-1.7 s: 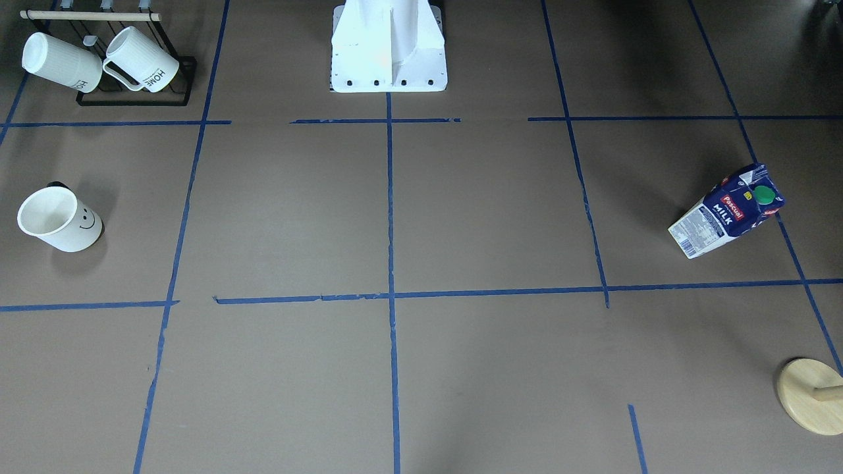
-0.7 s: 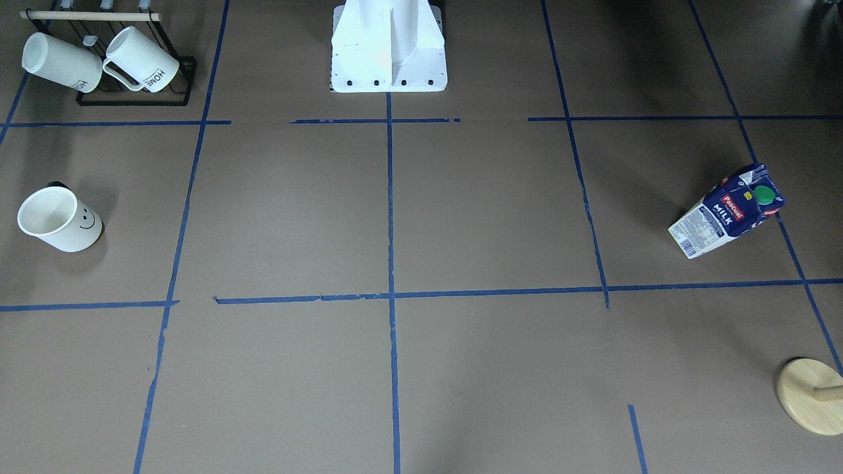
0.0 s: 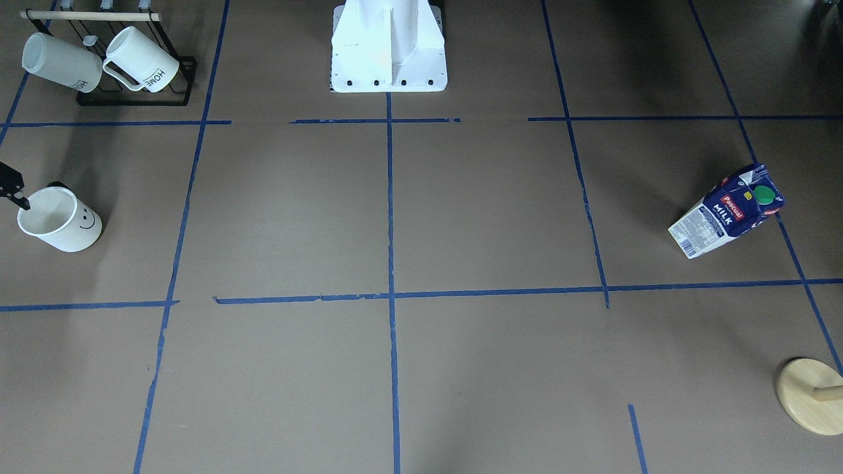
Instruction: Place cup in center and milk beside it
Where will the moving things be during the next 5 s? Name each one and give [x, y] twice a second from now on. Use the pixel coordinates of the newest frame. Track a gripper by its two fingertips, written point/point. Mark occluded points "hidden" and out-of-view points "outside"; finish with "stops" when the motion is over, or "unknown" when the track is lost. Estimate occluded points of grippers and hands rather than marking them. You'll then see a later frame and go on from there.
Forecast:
white mug with black handle: [61, 219] [61, 219] [61, 219] [84, 222] [131, 229] [178, 236] [287, 243] [350, 248] [364, 251] stops
robot's right gripper: [27, 205]/outside [56, 218]/[4, 239] [64, 221]/[20, 239] [50, 230]/[47, 232] [71, 231]/[69, 232] [151, 246]/[148, 247] [269, 252]/[267, 252] [332, 251]/[330, 251] [341, 255]/[339, 255] [341, 257]/[337, 257] [363, 255]/[325, 256]

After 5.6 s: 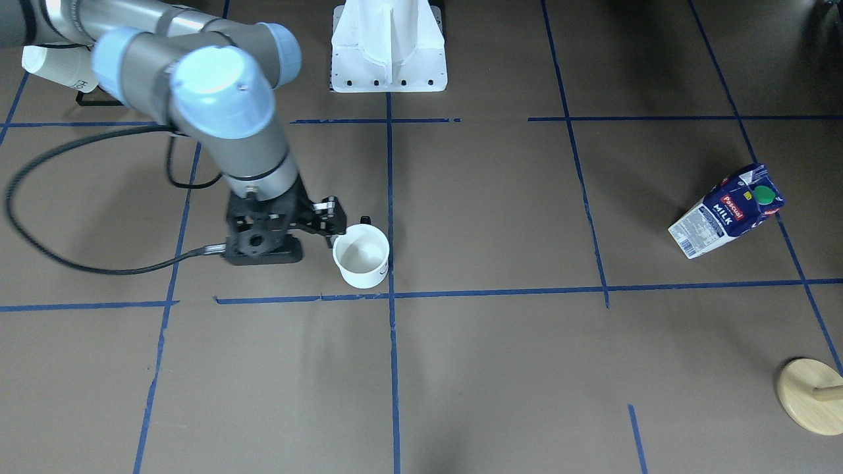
blue and white milk carton: [726, 212] [726, 212] [726, 212] [726, 212] [726, 212] [726, 212] [726, 212] [726, 212] [726, 211] [721, 216] [682, 230]
robot's left gripper: outside outside outside outside outside [829, 167]/[786, 176] [800, 176]/[758, 187] [789, 179]/[746, 191] [780, 185]/[737, 196] [760, 198]/[735, 204] [731, 220]/[710, 224]
robot's right gripper: [329, 242]/[272, 245] [156, 275]/[89, 288] outside outside outside stops

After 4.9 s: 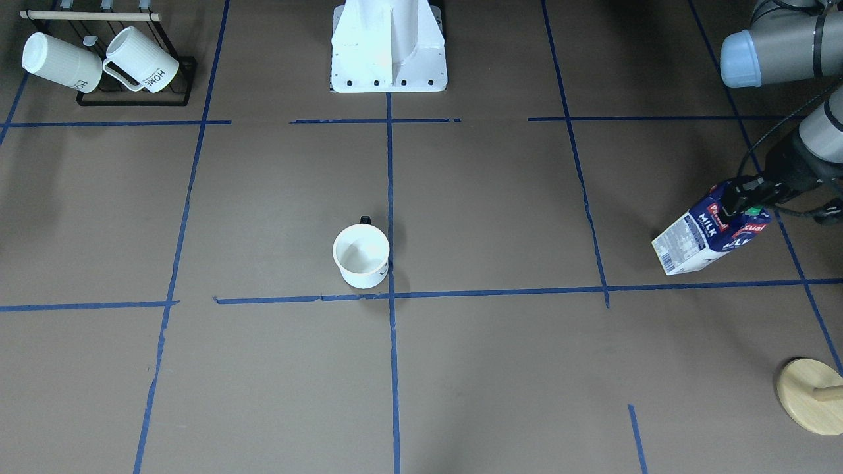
blue and white milk carton: [711, 229] [584, 235] [463, 241] [448, 238] [433, 235] [418, 232] stops
robot's left gripper: [743, 214]/[723, 218] [629, 224]/[605, 226] [481, 226]/[456, 227] [433, 216]/[410, 217] [437, 218]/[401, 219] [464, 224]/[407, 225] [609, 236]/[547, 231] [842, 223]/[781, 208] outside outside/[838, 146] outside/[839, 148]

